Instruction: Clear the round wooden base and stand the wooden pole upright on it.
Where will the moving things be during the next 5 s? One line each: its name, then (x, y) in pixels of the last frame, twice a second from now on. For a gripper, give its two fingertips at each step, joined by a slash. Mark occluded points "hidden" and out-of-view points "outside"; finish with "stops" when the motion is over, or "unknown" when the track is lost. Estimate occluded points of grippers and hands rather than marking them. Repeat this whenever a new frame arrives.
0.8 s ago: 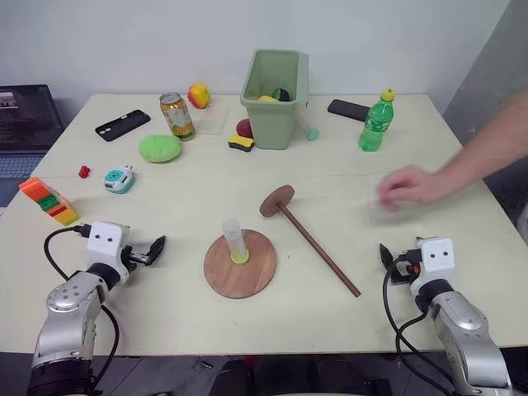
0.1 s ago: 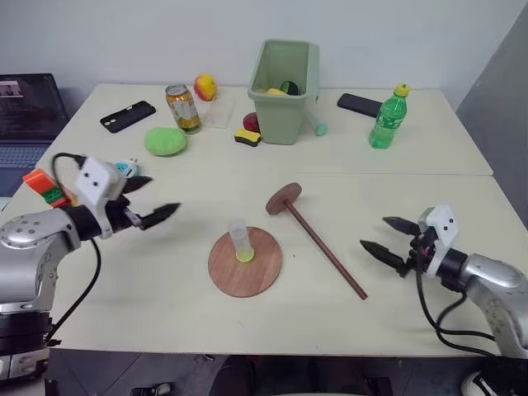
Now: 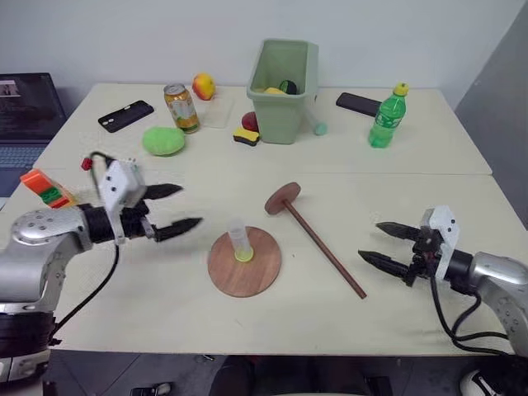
clear tube with yellow cap: (241, 240) (241, 239) (242, 239) (231, 203) (207, 155) (201, 158) (197, 159) (193, 159) (189, 159) stops
wooden pole with disc top: (310, 232) (310, 232) (310, 232) (310, 232) (310, 231) (310, 229) (309, 228) (306, 228) (304, 227) (303, 226) (293, 190)
left gripper: (203, 219)/(184, 188) (240, 236)/(229, 199) (253, 238)/(249, 212) (239, 194)/(235, 179) (213, 139)/(200, 129) (206, 142)/(183, 132) (212, 169)/(189, 152) (227, 211)/(209, 182) (243, 252)/(229, 212) (247, 257)/(234, 216) (241, 254)/(226, 214)
right gripper: (357, 252)/(375, 224) (340, 260)/(354, 226) (333, 262)/(346, 226) (324, 253)/(337, 215) (312, 237)/(327, 195) (307, 231)/(322, 189) (301, 230)/(314, 197) (295, 234)/(304, 214) (290, 237)/(295, 231) (284, 224)/(287, 220) (278, 179)/(279, 175)

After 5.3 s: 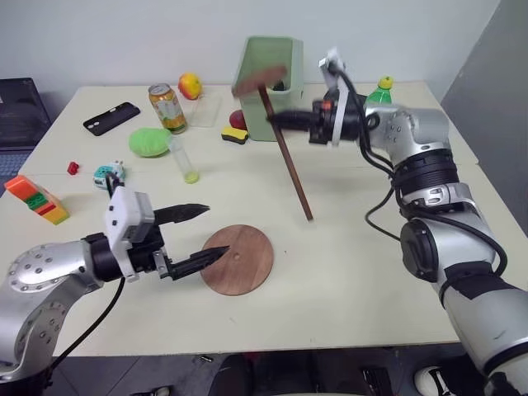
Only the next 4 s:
clear tube with yellow cap: (183, 160) (191, 159) (191, 159) (191, 159) (191, 159) (192, 159) (196, 161) (199, 165) (200, 168)
wooden pole with disc top: (279, 136) (249, 117) (238, 155) (235, 174) (238, 176) (239, 179) (238, 183) (240, 186) (240, 190)
round wooden base: (237, 260) (241, 258) (241, 258) (241, 258) (241, 258) (244, 253) (253, 239) stops
left gripper: (230, 246)/(210, 208) (200, 296)/(170, 262) (196, 300)/(162, 267) (196, 303)/(162, 270) (196, 304)/(161, 270) (195, 304)/(161, 269) (195, 301)/(161, 268) (196, 298)/(161, 266) (196, 295)/(160, 265)
right gripper: (269, 121)/(267, 117) (241, 109)/(240, 103) (228, 152)/(230, 144) (226, 164)/(230, 159) (229, 165)/(233, 161) (231, 169)/(235, 164) (228, 180)/(233, 171) (230, 181)/(235, 173) (230, 185)/(236, 176)

